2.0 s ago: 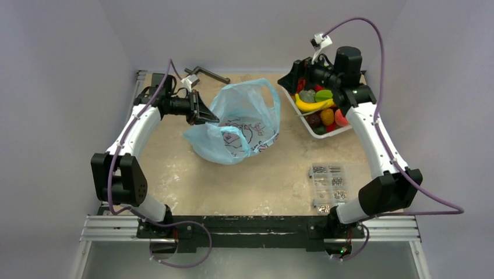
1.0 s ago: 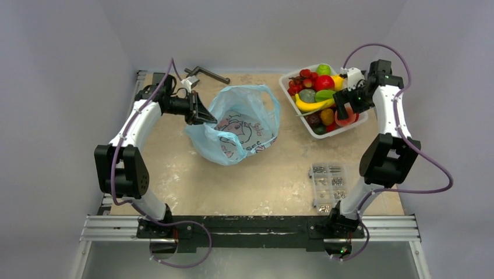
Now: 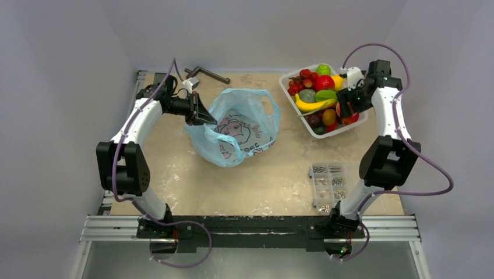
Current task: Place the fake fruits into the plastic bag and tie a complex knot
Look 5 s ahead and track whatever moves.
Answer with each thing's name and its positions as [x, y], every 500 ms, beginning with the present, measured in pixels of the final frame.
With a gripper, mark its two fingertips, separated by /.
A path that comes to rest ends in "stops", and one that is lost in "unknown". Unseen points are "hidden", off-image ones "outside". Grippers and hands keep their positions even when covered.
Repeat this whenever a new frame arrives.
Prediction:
pink-orange peach: [346, 109] [301, 77] [247, 110] [246, 133] [249, 137] [249, 137] [249, 137] [249, 137] [249, 137] [248, 136] [246, 134]
small brownish-orange fruit: [329, 117] [335, 123] [336, 123] hidden [337, 123] [337, 123] [337, 123] [331, 122] [291, 115] [255, 125] hidden
robot's right gripper: [343, 115]/[356, 110] [301, 86]/[312, 76] [243, 128]/[247, 114] [239, 130]/[247, 110] [306, 91]/[320, 80] [334, 116]/[347, 109] [329, 129]/[344, 123] [330, 126]/[341, 122] [306, 105]/[315, 96] [242, 134]/[247, 121] [231, 130]/[240, 113]

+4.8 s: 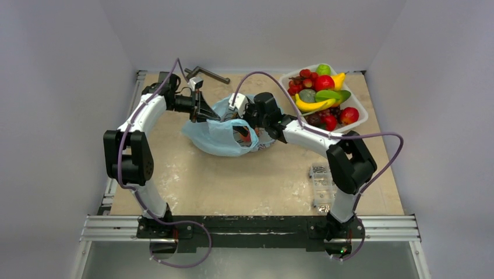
bright red apple: [324, 83] hidden hidden [324, 83] [324, 83] [324, 83] [328, 76] [313, 76] [274, 98] [242, 113] hidden
robot's right gripper: [233, 126]/[240, 113] [232, 124]/[241, 106] [293, 88]/[309, 78] [311, 81]/[330, 76] [317, 85]/[336, 81] [315, 89]/[332, 86] [317, 86]/[332, 84] [320, 63]/[337, 58] [268, 125]/[277, 112] [234, 122]/[243, 108] [227, 125]/[237, 107]

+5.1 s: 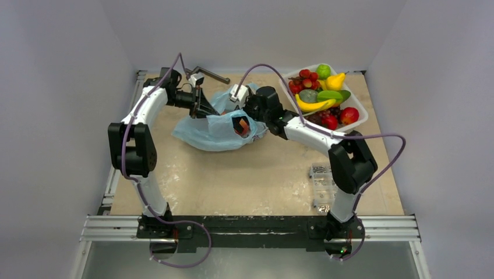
light blue plastic bag: [223, 123] [232, 119] [231, 121] [231, 121] [235, 121] [244, 131] [245, 130] [244, 129] stops
pink-orange peach: [242, 127] [239, 120] [239, 119] [238, 117] [236, 114] [253, 125] [254, 124] hidden hidden hidden hidden
small brownish-orange fruit: hidden hidden hidden hidden [231, 127] [250, 139] [250, 138] hidden hidden hidden hidden
bright red apple: hidden hidden hidden hidden [220, 121] [241, 136] [241, 135] hidden hidden hidden hidden
robot's left gripper: [220, 115]/[220, 115] [218, 115]/[218, 115] [217, 116]/[217, 116] [216, 114]/[216, 114] [186, 83]/[197, 79] [208, 94]/[214, 117] [227, 141]/[225, 162] [223, 133]/[223, 133] [186, 80]/[186, 80] [161, 53]/[179, 64] [244, 59]/[250, 83]
robot's right gripper: [227, 122]/[238, 104] [253, 109]/[265, 92] [259, 104]/[271, 88] [262, 104]/[265, 101] [262, 84]/[262, 84] [263, 87]/[263, 87] [264, 86]/[264, 86] [265, 86]/[265, 86] [272, 72]/[272, 72] [266, 80]/[266, 80] [263, 83]/[263, 83]

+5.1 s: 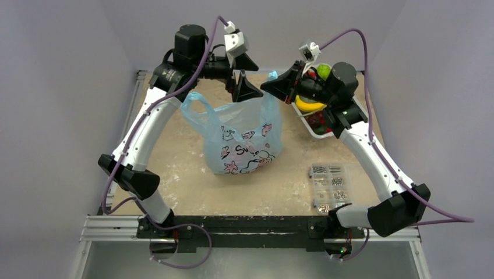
light blue plastic bag: [240, 132] [240, 135] [237, 135] [234, 136] [235, 139] [241, 146] [247, 154] [246, 155] [242, 153] [237, 150] [235, 148]
robot's left gripper: [258, 69]/[263, 93] [269, 100]/[270, 106] [261, 100]/[261, 100] [261, 105]/[261, 105] [245, 97]/[247, 115] [239, 129]/[240, 140] [239, 147]/[239, 147] [234, 144]/[233, 155] [241, 107]/[247, 121] [253, 109]/[253, 110] [243, 104]/[243, 104]
robot's right gripper: [262, 86]/[262, 86] [260, 86]/[260, 86] [265, 99]/[275, 80] [255, 119]/[263, 99] [252, 120]/[252, 120] [257, 120]/[257, 120] [257, 132]/[257, 132] [255, 129]/[255, 129] [253, 128]/[253, 128] [244, 122]/[244, 121] [241, 117]/[253, 104]

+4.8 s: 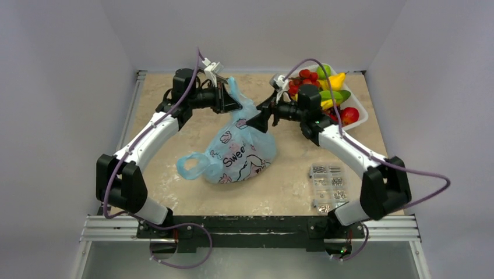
light blue plastic bag: [236, 149] [231, 147] [232, 150] [233, 146] [234, 147] [234, 149] [221, 151] [224, 153] [233, 154] [237, 156] [236, 156]
robot's left gripper: [242, 106]/[242, 106] [244, 101]/[244, 101] [243, 102]/[243, 102] [246, 102]/[246, 102] [245, 109]/[245, 109] [249, 111]/[249, 111] [249, 103]/[248, 108] [225, 121]/[232, 140] [230, 136]/[230, 136] [231, 145]/[231, 145] [234, 146]/[234, 146]
robot's right gripper: [246, 122]/[254, 109] [226, 113]/[243, 105] [230, 112]/[230, 112] [233, 126]/[245, 114] [244, 132]/[250, 109] [236, 126]/[239, 106] [229, 123]/[230, 121] [234, 125]/[234, 125] [241, 123]/[241, 123] [242, 132]/[244, 133] [238, 122]/[246, 125]

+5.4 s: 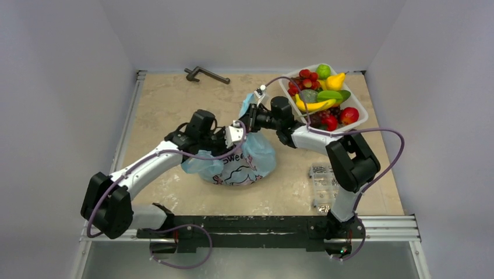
light blue plastic bag: [235, 156] [232, 156] [232, 158] [232, 158] [230, 158] [229, 157] [232, 156] [235, 156] [238, 156] [241, 154] [244, 149]
robot's left gripper: [233, 146]/[234, 153] [218, 99]/[226, 103] [234, 104]/[240, 104] [223, 99]/[227, 101] [237, 103]/[237, 103] [235, 97]/[235, 97] [232, 92]/[232, 92] [222, 80]/[231, 83] [237, 130]/[240, 159] [256, 142]/[258, 152] [230, 120]/[230, 120]
robot's right gripper: [232, 126]/[232, 126] [227, 125]/[227, 125] [224, 129]/[224, 129] [223, 132]/[223, 132] [224, 136]/[226, 129] [217, 123]/[225, 119] [229, 132]/[230, 131] [236, 140]/[236, 140] [240, 142]/[240, 142] [241, 142]/[241, 142] [247, 135]/[247, 135]

